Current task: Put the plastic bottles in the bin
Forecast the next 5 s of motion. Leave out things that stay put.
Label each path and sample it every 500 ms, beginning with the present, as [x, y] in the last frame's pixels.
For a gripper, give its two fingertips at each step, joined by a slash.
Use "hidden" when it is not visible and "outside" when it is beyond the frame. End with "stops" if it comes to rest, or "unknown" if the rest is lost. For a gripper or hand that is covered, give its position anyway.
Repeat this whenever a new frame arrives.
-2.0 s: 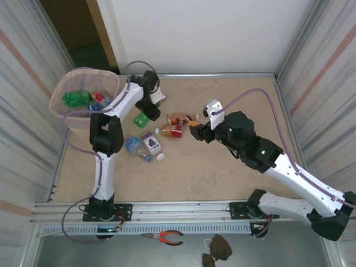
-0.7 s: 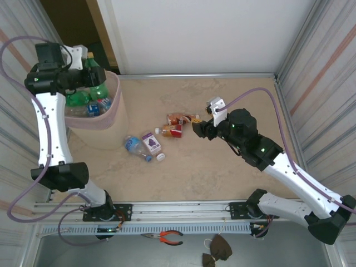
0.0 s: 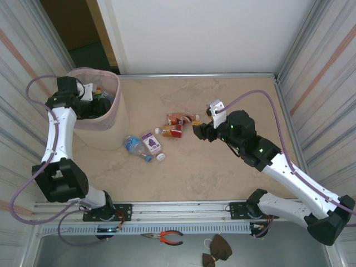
robot's left gripper: [100, 111]/[110, 108] [95, 113]/[109, 108] [88, 94]/[100, 91] [102, 106]/[108, 104] [99, 99]/[106, 97] [121, 102]/[129, 103] [137, 133]/[145, 131] [140, 156]/[148, 151] [145, 160]/[152, 154] [145, 161]/[151, 156] [145, 163]/[151, 159]

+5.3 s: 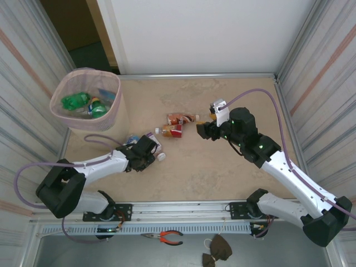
clear bottle with blue label: [137, 147] [138, 138] [149, 109] [128, 82] [95, 83] [90, 89] [93, 92] [98, 90] [98, 90] [97, 90] [93, 88]
robot's left gripper: [145, 163]/[150, 159] [145, 156]/[150, 152] [154, 130]/[160, 128] [134, 104]/[141, 103] [96, 105]/[102, 102] [92, 107]/[98, 103] [95, 100]/[103, 90] [99, 91]/[105, 81] [96, 76]/[100, 71] [97, 83]/[100, 80] [92, 89]/[95, 86]

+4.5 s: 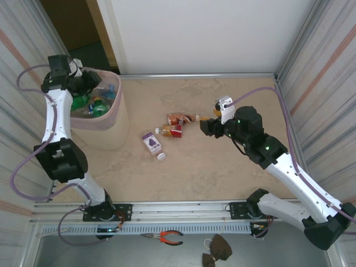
clear bottle with blue label: [97, 90] [93, 88] stops
bottle with purple grape label: [152, 145] [152, 145] [152, 145] [152, 145] [152, 145] [154, 144] [155, 143] [157, 141] [162, 129] [168, 111] [170, 108]
robot's left gripper: [98, 83]/[101, 80] [92, 89]/[94, 86] [88, 82]/[92, 78] [85, 88]/[92, 85] [93, 106]/[99, 103] [96, 113]/[102, 110] [98, 114]/[104, 111] [100, 114]/[105, 111] [124, 111]/[132, 109] [151, 108]/[164, 106] [159, 105]/[166, 104]
robot's right gripper: [201, 118]/[214, 111] [201, 119]/[213, 111] [193, 121]/[205, 113] [174, 132]/[184, 123] [159, 137]/[169, 130] [148, 151]/[160, 142] [149, 152]/[162, 142] [153, 151]/[163, 144] [159, 125]/[171, 120] [162, 120]/[174, 114] [164, 120]/[176, 114]

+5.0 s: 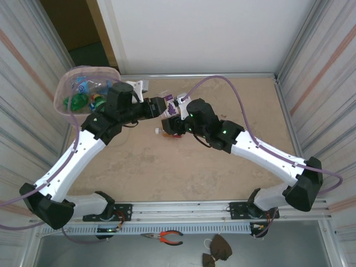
bottle with purple grape label: [170, 108] [170, 108] [152, 99] [111, 89] [87, 90] [87, 95] [91, 103] [90, 105] [89, 104] [87, 109] [82, 111]
robot's left gripper: [159, 105]/[166, 104] [163, 104]/[169, 103] [146, 93]/[152, 92] [81, 81]/[89, 78] [80, 81]/[89, 84] [88, 83]/[95, 89] [91, 94]/[100, 104] [88, 76]/[99, 84] [90, 84]/[96, 87] [98, 89]/[102, 91] [102, 97]/[106, 99]
robot's right gripper: [164, 120]/[176, 114] [164, 119]/[176, 113] [165, 119]/[181, 111] [174, 115]/[190, 108] [175, 116]/[191, 108] [178, 112]/[194, 106] stops

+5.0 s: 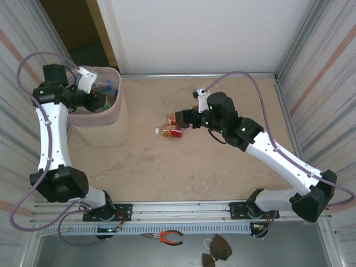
amber bottle with red label: [170, 131] [170, 131] [170, 131] [170, 131] [170, 131] [169, 131] [167, 131] [164, 132] [161, 132] [157, 132] [155, 133]
robot's left gripper: [102, 97]/[106, 99] [95, 91]/[98, 92] [96, 102]/[97, 102] [87, 88]/[94, 89] [89, 91]/[95, 91] [104, 103]/[109, 103] [109, 102]/[113, 102] stops
robot's right gripper: [177, 113]/[192, 108] [178, 113]/[193, 108] [178, 113]/[194, 108] [184, 106]/[200, 102] [175, 121]/[184, 112] [177, 137]/[179, 125] [177, 138]/[176, 125] [174, 142]/[174, 128] [167, 145]/[172, 131] [158, 143]/[170, 132] [156, 135]/[172, 128]

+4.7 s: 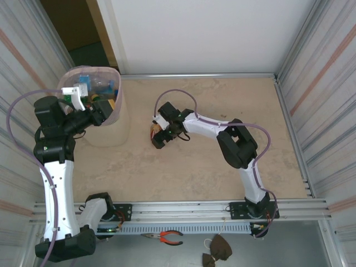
amber bottle with red label: [156, 132] [155, 133] [154, 134] [154, 134] hidden hidden [164, 121] [169, 110] [172, 102] [170, 99] [144, 86]
robot's left gripper: [109, 102]/[114, 102] [109, 102]/[114, 102] [110, 103]/[114, 102] [110, 103]/[114, 103] [110, 103]/[114, 103] [113, 103]/[116, 103] [132, 101]/[137, 102] [155, 98]/[167, 102] [161, 101]/[175, 101] [171, 102]/[180, 102] [146, 82]/[156, 83]
robot's right gripper: [157, 143]/[170, 133] [153, 133]/[171, 128] [147, 125]/[167, 126] [149, 134]/[167, 136] [152, 142]/[166, 142] [156, 143]/[167, 142] [162, 137]/[173, 133] [169, 122]/[180, 116] [168, 114]/[179, 109] [168, 114]/[179, 108] [167, 117]/[185, 107]

